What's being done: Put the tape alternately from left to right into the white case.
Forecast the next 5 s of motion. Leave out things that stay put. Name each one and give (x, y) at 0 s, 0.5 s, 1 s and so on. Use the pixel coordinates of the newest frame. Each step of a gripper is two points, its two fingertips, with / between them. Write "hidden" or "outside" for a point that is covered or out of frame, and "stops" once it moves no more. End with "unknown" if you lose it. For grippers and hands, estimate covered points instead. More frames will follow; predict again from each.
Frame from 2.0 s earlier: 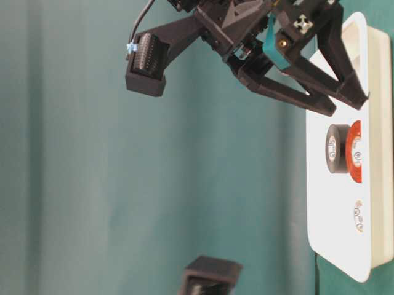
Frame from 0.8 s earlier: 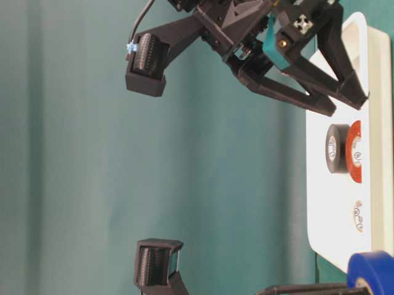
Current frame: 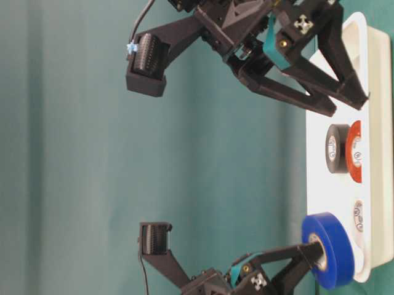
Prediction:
blue tape roll: (328, 251) (317, 229) (327, 219) (340, 210) stops
robot's left gripper: (311, 244)/(312, 244) (298, 225)/(299, 224) (300, 213)/(301, 212) (296, 217)/(312, 211) (289, 233)/(313, 226) (293, 236)/(322, 241) (315, 241)/(353, 263) (347, 264)/outside (347, 264)/outside (350, 265)/outside (350, 265)/outside
robot's right gripper: (354, 109)/(327, 114) (358, 110)/(331, 115) (358, 110)/(331, 115) (358, 110)/(331, 115) (358, 110)/(331, 115) (358, 110)/(331, 115) (358, 110)/(331, 115) (358, 110)/(331, 115) (366, 108)/(336, 116) outside/(362, 97) outside

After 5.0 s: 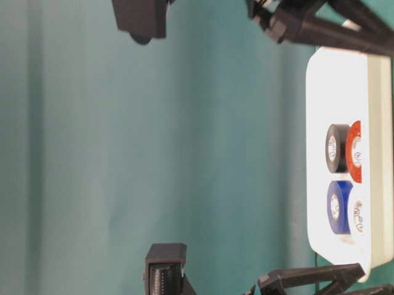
yellow tape roll: hidden hidden hidden hidden hidden hidden hidden (393, 42) (381, 52) (351, 72) (332, 78)
robot's left gripper: (350, 265)/outside (351, 266)/(393, 294) (352, 266)/outside (353, 266)/outside (353, 267)/outside (355, 268)/outside (358, 271)/outside (360, 272)/outside (361, 272)/outside (361, 272)/outside (363, 274)/outside
robot's right gripper: outside outside outside outside outside outside outside outside (368, 63)/(357, 66) (328, 88)/(320, 86) (302, 86)/(296, 82)

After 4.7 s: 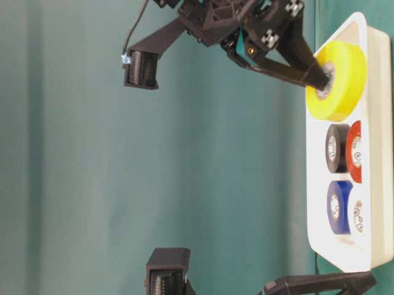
yellow tape roll: (336, 81) (329, 76) (327, 80) (336, 83) (361, 84) stops
robot's left gripper: (361, 273)/outside (363, 274)/outside (363, 275)/outside (363, 275)/outside (364, 275)/outside (363, 275)/outside (363, 275)/outside (363, 275)/outside (364, 275)/outside (381, 283)/outside outside
robot's right gripper: (315, 90)/(309, 87) (307, 82)/(302, 76) (311, 87)/(306, 82) (318, 93)/(303, 79) (320, 92)/(303, 78) (319, 92)/(303, 78) (319, 99)/(301, 88) (336, 85)/(312, 83) (359, 58)/(329, 66) (359, 58)/(329, 66) (366, 51)/(334, 61)

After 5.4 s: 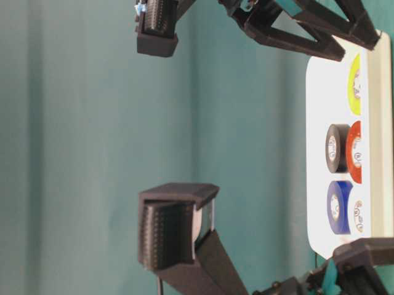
robot's left gripper: outside outside outside outside outside outside outside outside outside outside (334, 214)/(335, 215)
robot's right gripper: (368, 49)/(336, 59) (369, 49)/(337, 59) (369, 49)/(337, 59) (369, 49)/(337, 59) (373, 45)/(340, 56) stops

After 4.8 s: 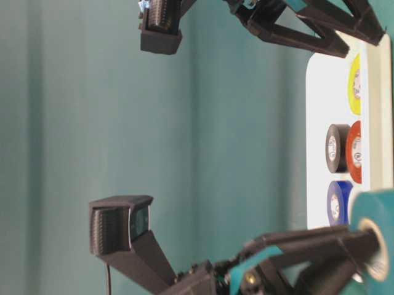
green tape roll: (386, 245) (331, 212) (304, 188) (301, 169) (306, 150) (314, 131) (322, 111) (333, 103) (340, 100) stops
robot's left gripper: (361, 229)/(363, 230) (310, 204)/(312, 204) (287, 185)/(289, 185) (285, 169)/(286, 168) (287, 143)/(288, 143) (275, 127)/(277, 127) (270, 123)/(287, 122) (263, 126)/(303, 123) (265, 128)/(306, 125) (270, 145)/(314, 150) (275, 166)/(321, 177)

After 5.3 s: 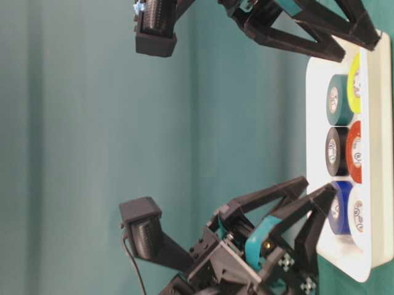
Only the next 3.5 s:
robot's left gripper: (286, 175)/(333, 191) (313, 202)/(359, 221) (312, 216)/(357, 239) (300, 244)/(342, 272) (284, 285)/outside outside outside outside
robot's right gripper: (369, 49)/(337, 59) (369, 49)/(337, 59) (367, 51)/(335, 61) (350, 46)/(322, 57) (327, 25)/(302, 38) outside/(290, 17) outside outside

